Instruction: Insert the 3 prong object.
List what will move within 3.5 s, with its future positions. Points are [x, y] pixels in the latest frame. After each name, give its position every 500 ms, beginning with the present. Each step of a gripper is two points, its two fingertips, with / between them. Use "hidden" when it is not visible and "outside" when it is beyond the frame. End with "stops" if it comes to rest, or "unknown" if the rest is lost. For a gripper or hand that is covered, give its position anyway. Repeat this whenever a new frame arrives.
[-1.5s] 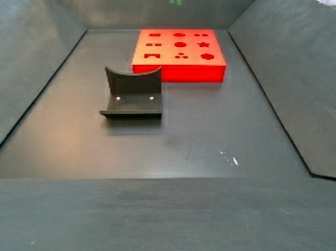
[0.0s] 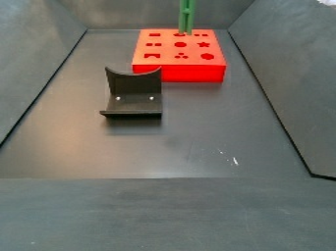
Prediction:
green three-prong peg: [186, 16] [186, 19] [185, 21] [185, 24] [183, 25] [182, 26] [183, 28] [184, 30]
robot gripper: outside outside outside outside outside [172, 5]/[192, 3] [173, 12]/[193, 9] [174, 20]/[193, 16]

